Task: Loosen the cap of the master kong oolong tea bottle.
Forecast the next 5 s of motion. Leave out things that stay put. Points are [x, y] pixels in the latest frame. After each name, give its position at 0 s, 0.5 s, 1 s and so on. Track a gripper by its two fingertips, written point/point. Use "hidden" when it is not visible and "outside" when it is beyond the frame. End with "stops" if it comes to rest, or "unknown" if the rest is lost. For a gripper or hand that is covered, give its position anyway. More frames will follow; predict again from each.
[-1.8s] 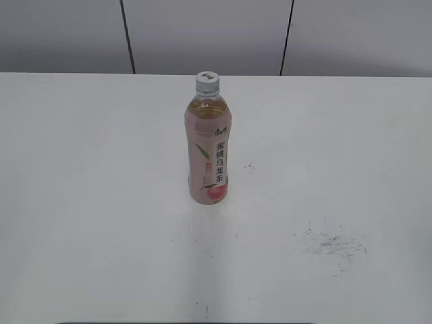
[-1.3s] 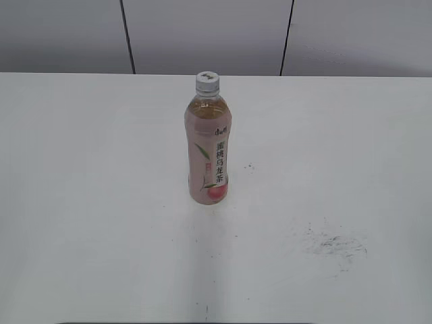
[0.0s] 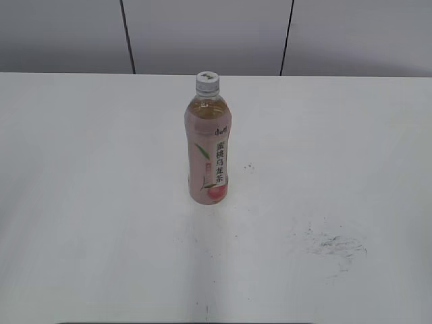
pink oolong tea bottle: [208, 145] [208, 145] [208, 145] [208, 145] [208, 145] [208, 145] [209, 146] [234, 157] [251, 166] [253, 169] [256, 172]
white bottle cap: [208, 81] [208, 81] [208, 81] [208, 81] [208, 81] [208, 81] [208, 81] [238, 91] [257, 100] [260, 104] [263, 106]
robot's left gripper: outside outside [20, 99]/[49, 107] [121, 163]/[151, 184] [169, 153]/[195, 174] [197, 139]/[222, 158] [211, 134]/[226, 146] [232, 147]/[246, 163] [252, 154]/[268, 169] [259, 162]/[275, 178] [260, 162]/[275, 179]

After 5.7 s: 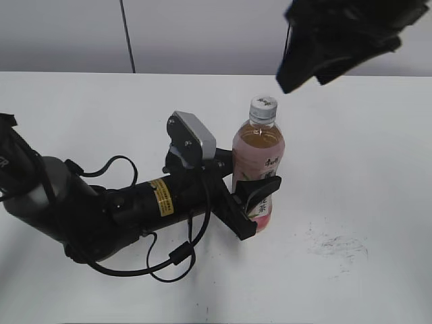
robot's right gripper: [280, 82]/[310, 75] [243, 79]/[274, 71] [250, 87]/[284, 83] [240, 107]/[272, 104] [251, 107]/[271, 103] [263, 114]/[259, 97] [266, 119]/[257, 89] [237, 72]/[277, 65] [240, 102]/[280, 97] [251, 107]/[273, 103] [259, 113]/[266, 98]

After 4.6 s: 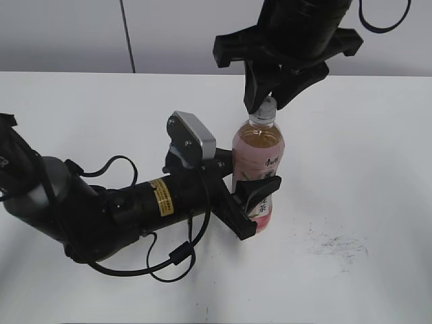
robot's right gripper: [252, 107]/[272, 103] [261, 113]/[264, 98] [268, 115]/[261, 95] [241, 94]/[270, 76] [240, 96]/[279, 91] [247, 103]/[268, 100] [252, 109]/[259, 95] [255, 111]/[253, 94] [238, 104]/[246, 78] [233, 69]/[278, 65] [240, 113]/[284, 107]

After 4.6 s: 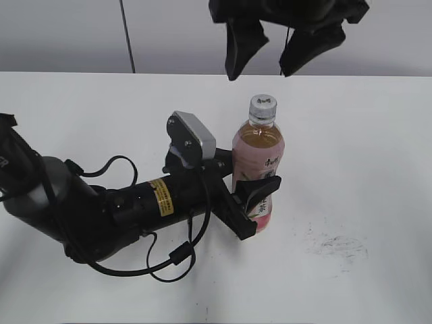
robot's right gripper: [234, 75]/[280, 71] [241, 114]/[282, 108] [257, 118]/[270, 106] [267, 121]/[261, 103] [248, 114]/[261, 81] [229, 54]/[276, 50] [239, 108]/[283, 100] [252, 107]/[272, 103] [258, 113]/[266, 98] [265, 114]/[259, 96] [255, 110]/[250, 79]

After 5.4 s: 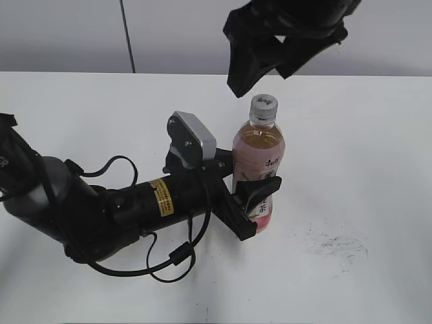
white bottle cap: [264, 105] [264, 105] [265, 105] [263, 105] [264, 105] [264, 104] [264, 104] [264, 104] [266, 102] [268, 94] [293, 103]
robot's right gripper: [239, 87]/[278, 72] [239, 106]/[280, 99] [252, 110]/[270, 103] [261, 115]/[257, 98] [259, 118]/[253, 97] [242, 94]/[255, 62] [246, 78]/[290, 72] [238, 105]/[280, 101] [251, 116]/[274, 114] [255, 111]/[274, 106] [278, 80]/[298, 71]

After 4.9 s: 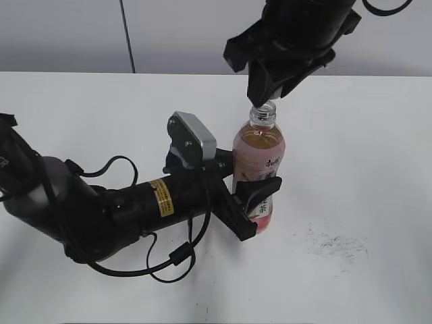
white bottle cap: [270, 88] [367, 151] [387, 192] [353, 215] [347, 221] stops
robot's left gripper: [261, 162]/[276, 179] [261, 162]/[276, 179] [261, 162]/[276, 179] [261, 162]/[276, 179] [259, 161]/[277, 181] [229, 168]/[249, 190] [159, 113]/[183, 125] [56, 49]/[88, 46] outside outside outside
robot's right gripper: [259, 98]/[277, 90] [396, 80]/[418, 78] [361, 215]/[380, 215] [343, 214]/[370, 214] [340, 219]/[379, 219] [343, 224]/[383, 223] [347, 203]/[389, 204] [354, 208]/[397, 209] outside outside outside

